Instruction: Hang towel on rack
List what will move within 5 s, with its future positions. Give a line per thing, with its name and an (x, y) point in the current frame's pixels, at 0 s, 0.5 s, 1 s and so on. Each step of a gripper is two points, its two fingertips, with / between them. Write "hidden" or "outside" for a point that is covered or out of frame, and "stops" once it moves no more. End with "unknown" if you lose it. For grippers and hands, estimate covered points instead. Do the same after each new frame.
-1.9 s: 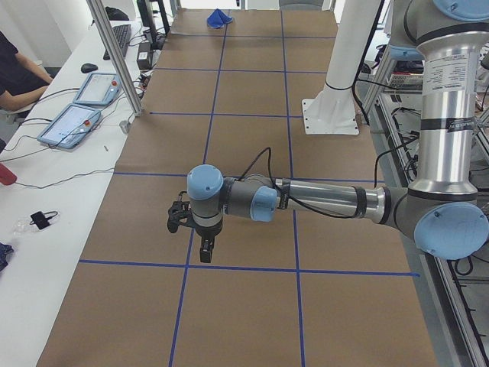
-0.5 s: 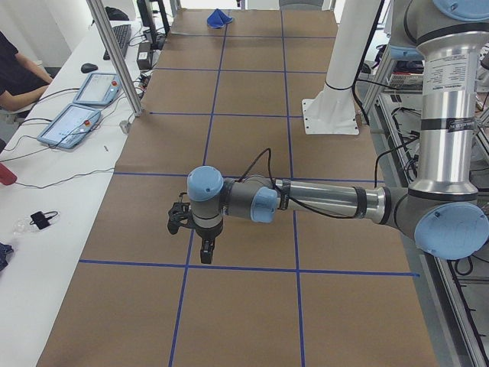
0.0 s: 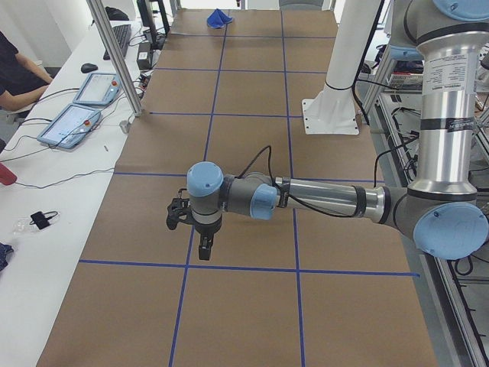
blue towel: (219, 19) (219, 19) (219, 19) (219, 19) (219, 19) (219, 19) (218, 20) (218, 20) (212, 18) (205, 15) (203, 16)
robot's left gripper: (207, 256)/(212, 230) (202, 246)/(209, 221) (200, 242)/(208, 217) (198, 239)/(206, 214) (198, 240)/(205, 215) (198, 240)/(206, 216) (198, 241)/(206, 216) (196, 238)/(204, 214) (194, 239)/(202, 214) (191, 232)/(198, 208) (188, 206)/(191, 182)
robot's right gripper: (239, 8)/(240, 2) (238, 8)/(238, 1) (234, 11)/(234, 4) (230, 12)/(230, 4) (225, 14)/(222, 5) (222, 16)/(219, 5) (220, 18)/(217, 8) (220, 18)/(218, 14) (211, 10)/(211, 9) outside (203, 10)/(203, 10)

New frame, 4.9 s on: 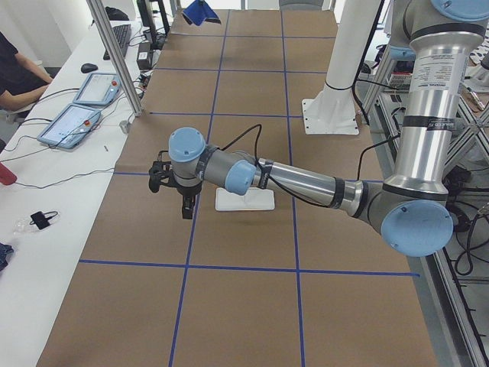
blue towel: (200, 13) (218, 29) (232, 47) (239, 57) (239, 60) (239, 63) (239, 63) (239, 64) (236, 65) (233, 66) (227, 93)
robot's left gripper: (189, 214)/(193, 189) (187, 165)/(186, 144) (198, 123)/(193, 104) (219, 89)/(211, 73) (230, 70)/(221, 54) (226, 66)/(218, 50) (224, 66)/(219, 55) (228, 68)/(222, 57) (226, 64)/(225, 62) (221, 63)/(221, 63) (217, 72)/(217, 72)
robot's right gripper: (201, 7)/(201, 6) (217, 22)/(217, 22) (236, 44)/(235, 43) (241, 54)/(240, 53) (242, 56)/(241, 56) (242, 57)/(242, 56) (242, 56)/(242, 56) (242, 57)/(242, 56) (242, 57)/(242, 56) (244, 55)/(242, 54) (251, 42)/(245, 32)

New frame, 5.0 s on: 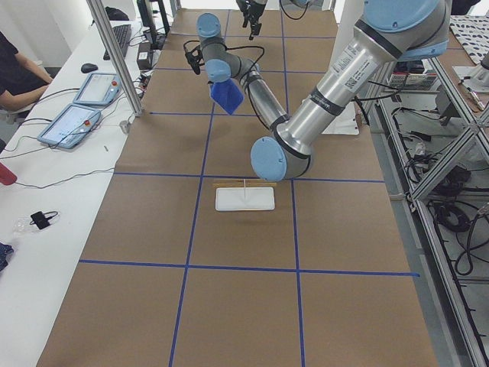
blue towel: (226, 96) (229, 124) (231, 152) (236, 171) (238, 178) (240, 182) stops
robot's left gripper: (217, 73)/(217, 73) (214, 89)/(214, 89) (222, 124)/(222, 123) (236, 164)/(236, 163) (241, 192)/(241, 192) (241, 199)/(241, 199) (240, 210)/(239, 202) (232, 228)/(227, 206) (204, 244)/(207, 220) (190, 259)/(201, 236) (195, 276)/(205, 250)
robot's right gripper: (250, 41)/(245, 30) (243, 28)/(241, 17) (235, 19)/(234, 10) (232, 14)/(232, 6) (233, 14)/(232, 6) (232, 14)/(232, 6) (233, 14)/(233, 6) (232, 14)/(233, 5) (232, 10)/(231, 2) (231, 7)/outside (237, 5)/outside

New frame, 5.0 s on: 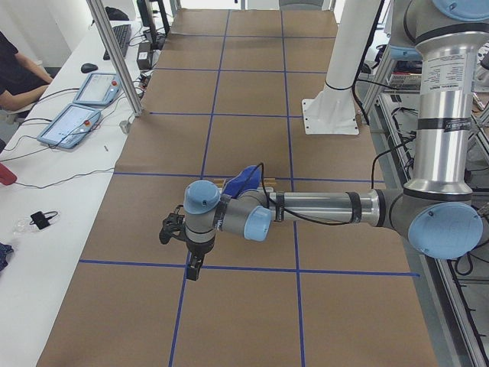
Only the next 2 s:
robot's left gripper: (195, 276)/(204, 251) (196, 264)/(202, 237) (200, 258)/(204, 232) stops

